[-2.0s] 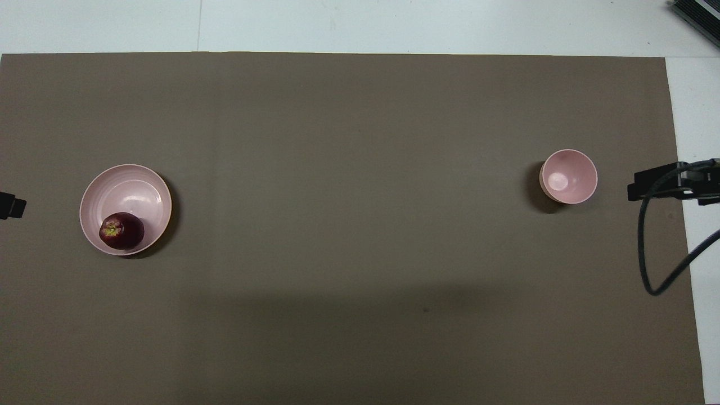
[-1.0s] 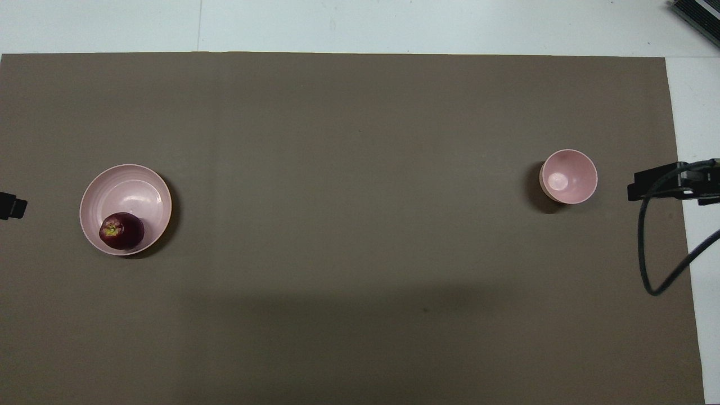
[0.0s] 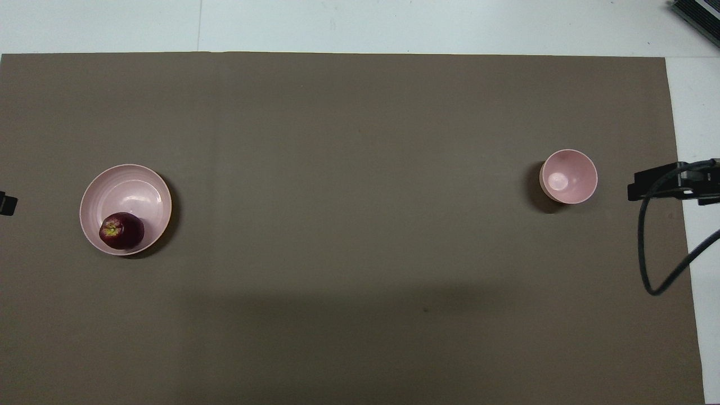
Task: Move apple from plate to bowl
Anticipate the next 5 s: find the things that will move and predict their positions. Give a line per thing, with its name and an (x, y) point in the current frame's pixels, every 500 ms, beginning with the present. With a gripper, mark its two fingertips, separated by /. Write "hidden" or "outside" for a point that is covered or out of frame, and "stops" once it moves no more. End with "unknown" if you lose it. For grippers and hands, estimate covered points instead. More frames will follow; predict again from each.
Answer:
robot's left gripper: (6, 205)/outside (2, 198)/outside outside (1, 196)/outside (1, 197)/outside (13, 197)/outside (53, 196)/outside (79, 197)/(23, 189) (92, 198)/(38, 191) (102, 197)/(51, 190) (128, 205)/(82, 199)

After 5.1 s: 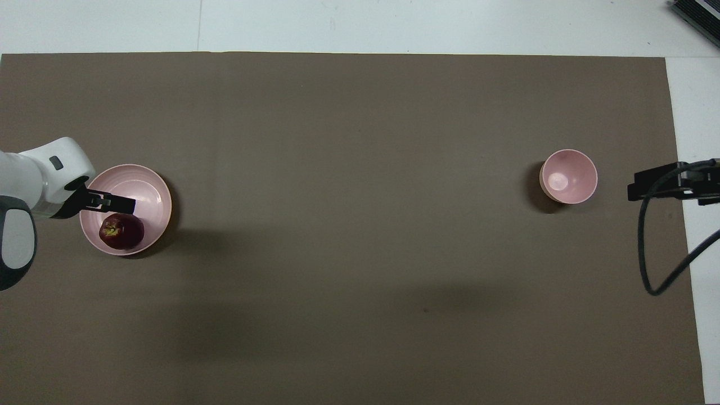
dark red apple: (122, 231) (122, 231) (122, 231) (122, 231) (122, 231) (122, 231) (121, 230) (120, 229) (118, 219) (119, 198) (160, 179)
robot's left gripper: (130, 207)/(85, 200) (132, 217)/(89, 213) (135, 223)/(92, 219) (135, 223)/(92, 219) (135, 223)/(92, 220) (135, 225)/(93, 222) (138, 231)/(96, 228) (135, 230)/(101, 228) (130, 220)/(97, 218) (139, 193)/(105, 188) (197, 179)/(166, 178)

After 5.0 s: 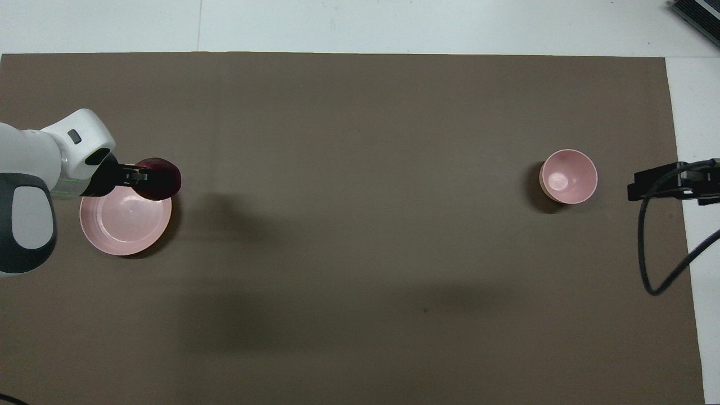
dark red apple: (156, 179) (253, 196) (303, 210) (361, 205) (376, 205) stops
robot's left gripper: (194, 179)/(164, 178) (272, 198)/(241, 195) (336, 212)/(304, 211) (375, 199)/(345, 207) (393, 197)/(363, 205) (393, 197)/(363, 205) (393, 197)/(362, 205) (392, 197)/(362, 205) (392, 197)/(362, 205) (392, 196)/(361, 205) (395, 192)/(354, 200)
robot's right gripper: (700, 198)/(634, 194) (708, 203)/(643, 197) (691, 202)/(629, 196) (633, 206)/(580, 197) (541, 216)/(505, 183) (460, 207)/(439, 161) (418, 211)/(404, 161) (398, 229)/(384, 180) (390, 223)/(381, 182) stops

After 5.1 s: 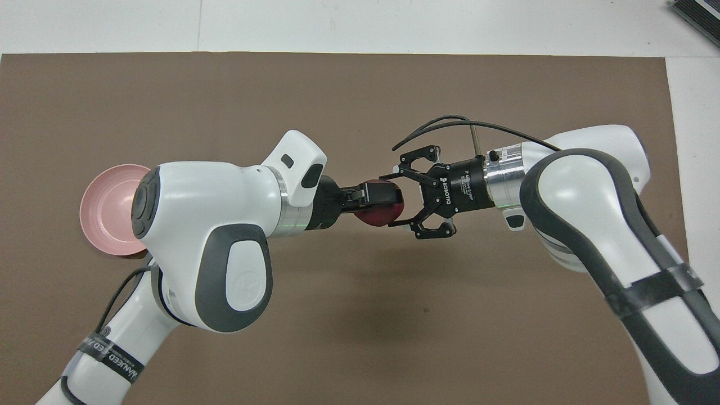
dark red apple: (379, 202) (404, 187) (457, 180) (522, 165) (584, 154) (577, 159) (568, 175) stops
robot's left gripper: (393, 192)/(352, 199) (325, 199)/(281, 198) (241, 187)/(195, 180) (188, 173)/(136, 165) (78, 173)/(14, 158) (48, 183)/outside (37, 184)/outside (32, 200)/outside stops
robot's right gripper: (393, 219)/(385, 179) (427, 202)/(420, 162) (476, 193)/(457, 159) (546, 162)/(515, 147) (610, 146)/(574, 144) (591, 156)/(557, 153) (591, 166)/(549, 163) (633, 177)/(585, 174) (679, 209)/(621, 205) (714, 220)/(647, 217) (701, 219)/(636, 216)

